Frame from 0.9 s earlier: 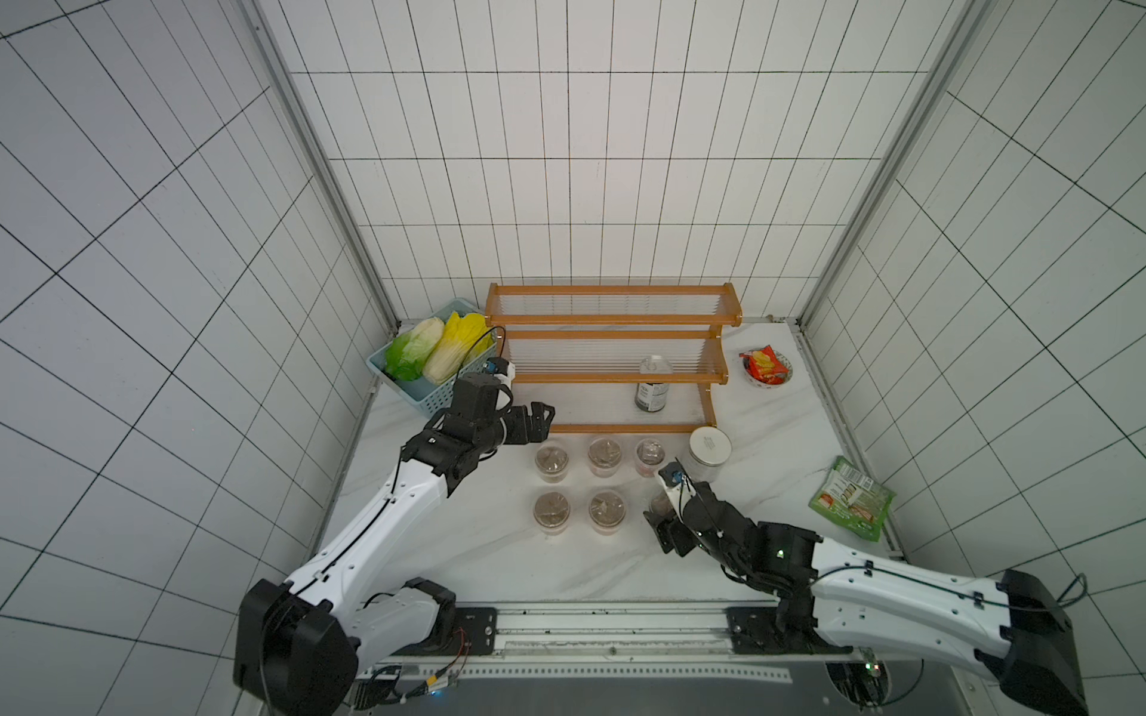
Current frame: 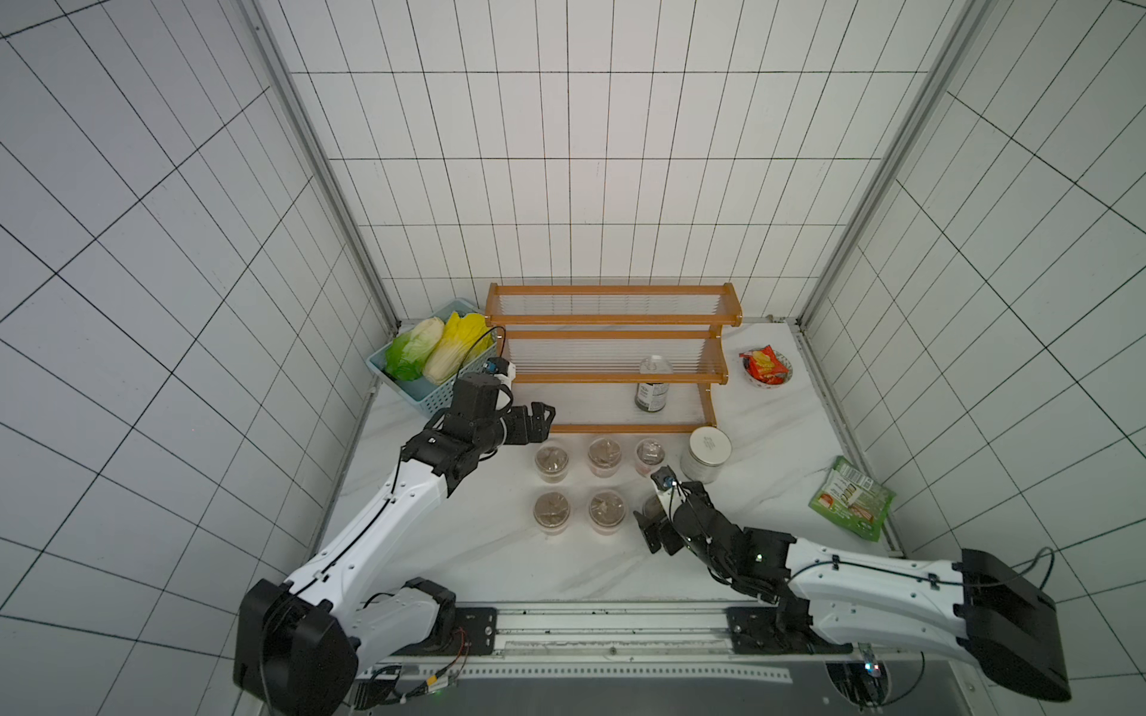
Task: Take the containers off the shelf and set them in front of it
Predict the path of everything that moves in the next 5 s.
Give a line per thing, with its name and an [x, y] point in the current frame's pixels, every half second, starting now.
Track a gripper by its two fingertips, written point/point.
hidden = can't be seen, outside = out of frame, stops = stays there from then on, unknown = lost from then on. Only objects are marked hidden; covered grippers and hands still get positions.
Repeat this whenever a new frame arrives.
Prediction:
silver tin can: [652, 385] [652, 385] [652, 385] [652, 381] [652, 377] [652, 376] [650, 376] [633, 391] [625, 401] [634, 399] [693, 460]
robot's right gripper: [636, 514]/[673, 486] [649, 457]/[693, 439] [644, 404]/[684, 393] [636, 384]/[674, 374] [640, 374]/[679, 368] [638, 367]/[676, 363] [638, 367]/[667, 363] [617, 385]/[646, 376] [609, 403]/[637, 389] [615, 403]/[645, 384] [676, 464]/[710, 446]

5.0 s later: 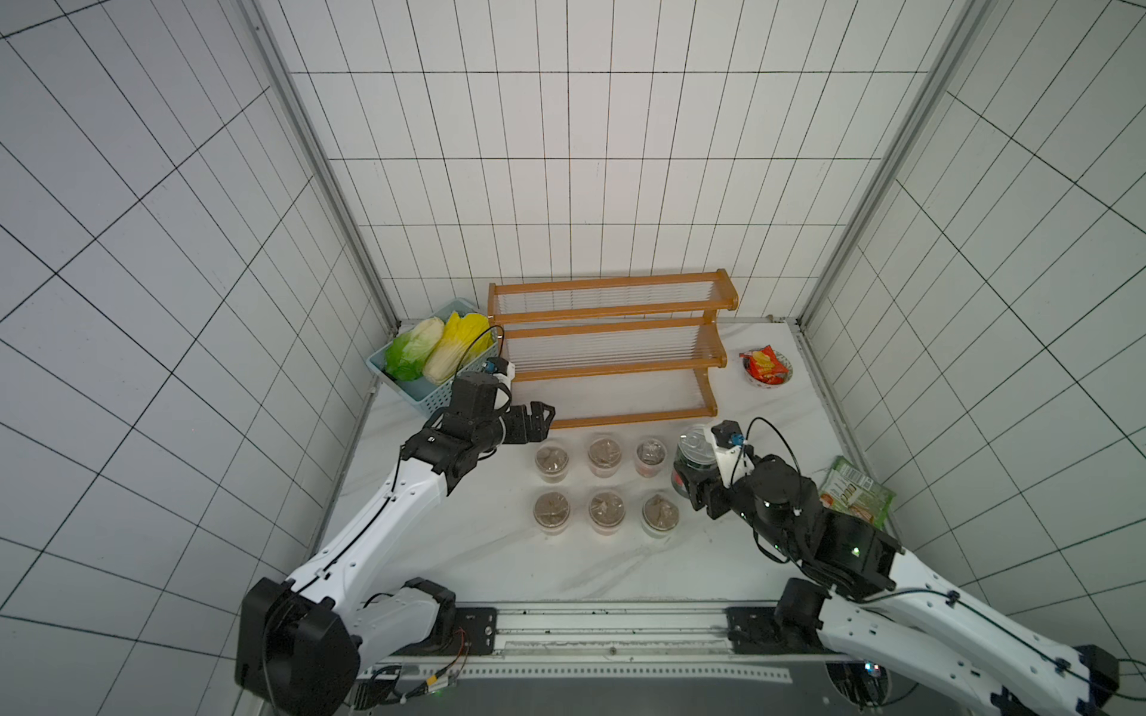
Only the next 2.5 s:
silver tin can: [693, 460] [714, 494] stops
robot's left gripper: [509, 414]/[550, 412] [509, 413]/[550, 412] [509, 413]/[550, 412] [509, 413]/[550, 412] [461, 397]/[502, 385] [426, 423]/[466, 406]
robot's right gripper: [676, 464]/[710, 446] [698, 493]/[735, 483] [694, 494]/[732, 490] [696, 491]/[744, 489] [762, 428]/[819, 439] [786, 427]/[834, 442]

